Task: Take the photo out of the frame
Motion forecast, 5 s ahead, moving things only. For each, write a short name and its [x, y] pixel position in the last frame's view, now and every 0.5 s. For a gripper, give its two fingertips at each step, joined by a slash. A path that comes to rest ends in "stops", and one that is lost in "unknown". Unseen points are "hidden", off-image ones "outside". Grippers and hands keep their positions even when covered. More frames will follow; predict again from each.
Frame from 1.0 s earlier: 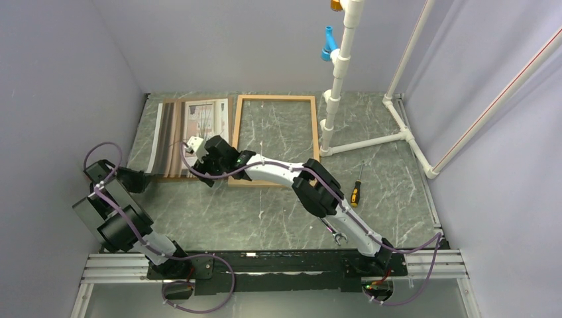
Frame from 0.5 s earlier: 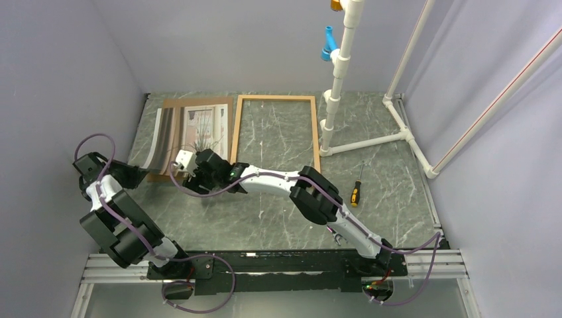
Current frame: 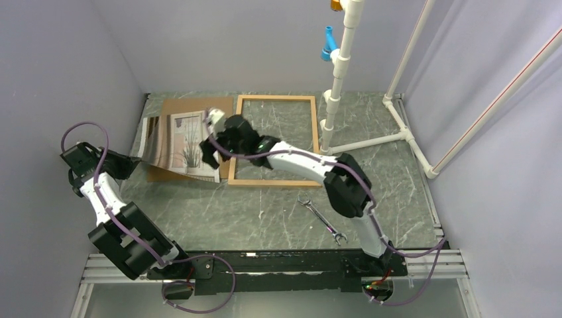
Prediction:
printed plant photo: [181, 145] [179, 148] [172, 157] [171, 158] [171, 162] [168, 171] [184, 145] [208, 76] [207, 94] [189, 125] [185, 130]
robot's left gripper: [139, 158]/[139, 158] [140, 158]/[140, 158] [139, 155]/[139, 155] [146, 161]/[146, 161] [144, 161]/[144, 161] [138, 151]/[144, 143] [80, 140]/[108, 123] [110, 162]/[129, 146] [122, 172]/[140, 158] [115, 174]/[132, 159] [117, 174]/[132, 158]
robot's right gripper: [203, 160]/[218, 144] [210, 157]/[224, 147] [200, 193]/[212, 173] [192, 194]/[201, 172] [179, 194]/[184, 184] [176, 186]/[176, 186] [208, 153]/[209, 153] [224, 87]/[225, 87] [192, 119]/[192, 119] [187, 164]/[187, 163] [194, 163]/[194, 163]

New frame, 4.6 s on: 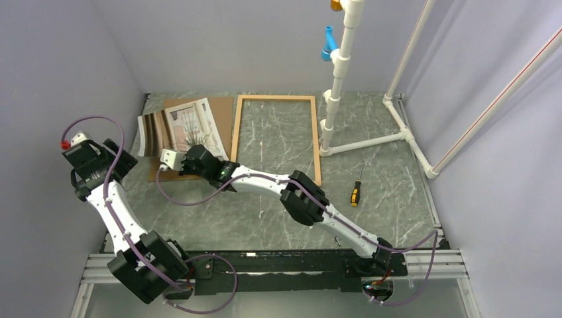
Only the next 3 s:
printed plant photo: [183, 131] [186, 130] [189, 129] stops
robot's left gripper: [116, 174]/[132, 159] [118, 175]/[133, 159] [118, 175]/[133, 159] [118, 176]/[133, 160] [118, 176]/[134, 160] [121, 175]/[136, 159] [165, 151]/[182, 145]
robot's right gripper: [187, 158]/[187, 158] [193, 163]/[193, 163] [197, 158]/[197, 157] [195, 155]/[196, 154] [190, 167]/[199, 151] [180, 165]/[196, 145] [262, 154]/[286, 143]

